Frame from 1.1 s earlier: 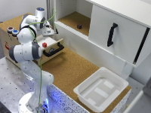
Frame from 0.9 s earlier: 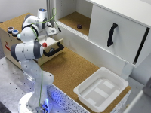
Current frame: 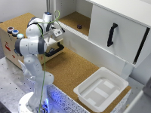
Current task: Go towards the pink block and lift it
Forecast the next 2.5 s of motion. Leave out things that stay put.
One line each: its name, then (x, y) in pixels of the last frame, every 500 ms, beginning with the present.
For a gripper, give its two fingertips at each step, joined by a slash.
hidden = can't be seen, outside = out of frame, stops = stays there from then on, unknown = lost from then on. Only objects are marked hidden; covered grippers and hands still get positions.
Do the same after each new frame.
pinkish-red block: hidden hidden hidden (45, 44) (45, 41) (49, 38)
gripper: (49, 38)/(43, 42) (49, 39)/(43, 42) (49, 40)/(44, 43) (47, 40)/(45, 42) (46, 38)/(44, 39) (50, 34)/(48, 36)

